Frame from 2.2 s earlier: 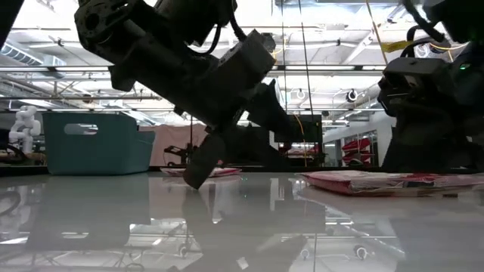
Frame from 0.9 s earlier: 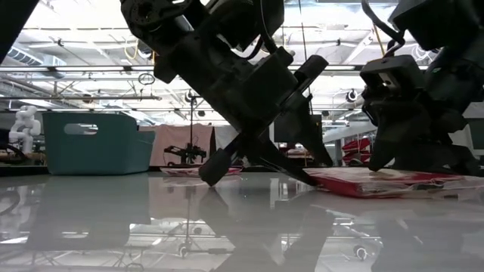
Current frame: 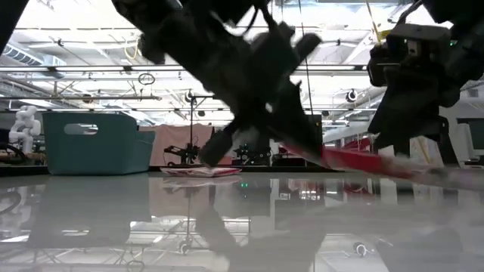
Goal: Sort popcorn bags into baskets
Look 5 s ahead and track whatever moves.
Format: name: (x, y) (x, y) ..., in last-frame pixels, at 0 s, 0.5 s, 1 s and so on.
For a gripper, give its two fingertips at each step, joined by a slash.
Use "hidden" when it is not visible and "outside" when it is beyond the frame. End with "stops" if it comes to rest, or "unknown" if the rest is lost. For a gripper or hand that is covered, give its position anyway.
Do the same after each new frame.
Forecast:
red popcorn bag: (392, 166) (368, 88) (325, 34) (276, 5) (282, 2) (286, 2) (281, 0) hidden hidden hidden hidden
robot's left gripper: (320, 150)/(320, 151) (307, 83)/(307, 83) outside outside outside outside outside outside outside outside outside
robot's right gripper: (373, 131)/(378, 144) (362, 69)/(355, 92) (369, 38)/(356, 62) outside outside outside outside outside outside outside outside

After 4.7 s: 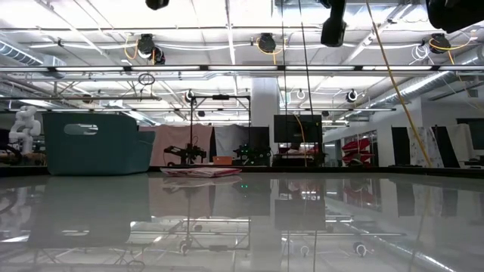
red popcorn bag: hidden hidden hidden (195, 11) (133, 60) (109, 96) hidden hidden hidden hidden hidden
robot's left gripper: outside outside outside (194, 4)/(195, 2) (131, 50)/(133, 50) (105, 92)/(107, 92) (96, 96)/(101, 97) (90, 93)/(103, 96) (127, 91)/(134, 90) (176, 78)/(182, 73) (184, 83)/(188, 78)
robot's right gripper: outside outside (276, 2)/outside (277, 45)/(285, 26) (289, 70)/(296, 68) (296, 77)/(301, 74) (296, 78)/(301, 75) (296, 78)/(301, 75) (290, 91)/(298, 93) (247, 98)/(259, 106) (208, 141)/(215, 143)

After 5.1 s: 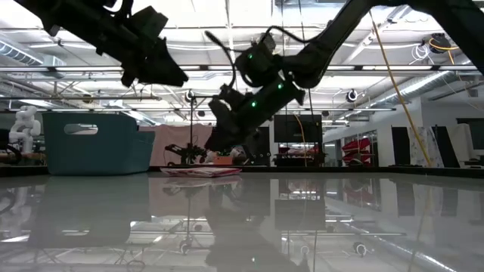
red popcorn bag: (200, 172) (213, 173) (226, 175) (226, 175) (226, 175) (238, 175) (265, 176) (265, 176) (265, 176) (269, 176) (270, 174)
robot's left gripper: (185, 83)/(189, 78) (189, 86)/(194, 81) (191, 87)/(195, 81) (198, 93)/(204, 87) (205, 155)/(212, 156) (207, 178)/(214, 178) (228, 164)/(232, 163) (228, 157)/(222, 165) (242, 153)/(224, 171) (255, 160)/(236, 179) (252, 175)/(244, 182)
robot's right gripper: (208, 149)/(215, 151) (228, 176)/(231, 176) (250, 161)/(252, 162) (285, 136)/(287, 137) (314, 169)/(316, 169) (305, 162)/(307, 163) (309, 168)/(313, 170) (305, 167)/(310, 169) (306, 169)/(310, 173) (302, 170)/(306, 174) (295, 181)/(296, 184)

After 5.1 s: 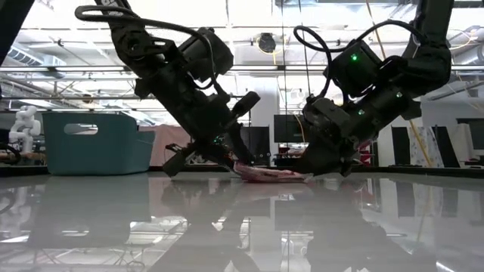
red popcorn bag: (271, 174) (269, 102) (268, 43) (271, 33) (275, 30) (288, 11) (287, 10) (269, 2) (254, 5) (251, 5) (228, 34)
robot's left gripper: (251, 173)/(246, 178) (255, 119)/(253, 122) (254, 30)/(252, 35) (254, 16)/(251, 20) (256, 16)/(253, 20) (233, 50)/(235, 42) (229, 3)/outside (232, 0)/outside (244, 3)/outside (245, 4)/(245, 1) (221, 27)/(222, 25)
robot's right gripper: (295, 180)/(296, 182) (296, 131)/(297, 139) (316, 60)/(307, 73) (288, 44)/(286, 33) (286, 35)/(285, 33) (306, 7)/(306, 5) (310, 14)/(310, 12) outside (276, 5)/(275, 2) (274, 13)/(273, 4) (279, 40)/(279, 22)

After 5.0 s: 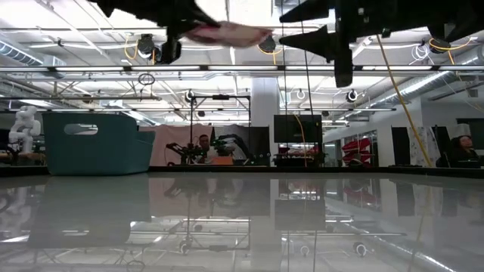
red popcorn bag: (228, 34) (171, 59) (123, 81) (95, 92) hidden hidden hidden hidden hidden hidden hidden
robot's left gripper: (221, 27)/(222, 25) (162, 63)/(162, 62) (115, 70)/(116, 70) (92, 82)/(94, 82) (91, 91)/(100, 91) (74, 98)/(84, 100) (91, 125)/(92, 125) (108, 115)/(109, 115) (143, 62)/(143, 62) (105, 47)/(104, 44) outside
robot's right gripper: (279, 40)/(279, 22) (291, 65)/(293, 56) (303, 75)/(304, 70) (307, 68)/(307, 66) (306, 68)/(306, 65) (307, 70)/(307, 67) (307, 70)/(307, 67) (306, 70)/(306, 67) (312, 70)/(312, 76) (325, 46)/(322, 61) (283, 51)/(284, 66)

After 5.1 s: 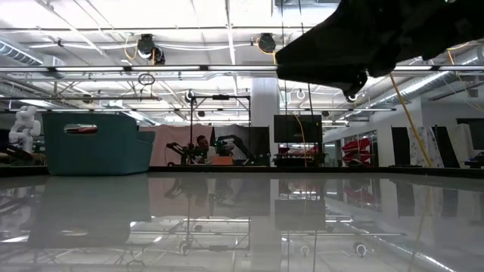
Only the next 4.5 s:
red popcorn bag: hidden (71, 186) (71, 186) (71, 186) (76, 185) (83, 181) (93, 160) (106, 136) (114, 125) (121, 116)
robot's left gripper: outside (30, 175)/(27, 176) (114, 126)/(114, 126) (32, 159)/(31, 159) (78, 182)/(77, 182) (102, 177)/(101, 177) (115, 73)/(113, 71) (71, 52)/(3, 33) (116, 119)/(98, 137) (121, 96)/(119, 97)
robot's right gripper: (278, 60)/(280, 74) (250, 53)/(253, 69) (224, 82)/(228, 91) (162, 156)/(171, 156) (157, 174)/(158, 151) (171, 188)/(168, 172) (165, 165)/(165, 164) (161, 102)/(161, 102) (160, 90)/(160, 90) (182, 62)/(183, 64)

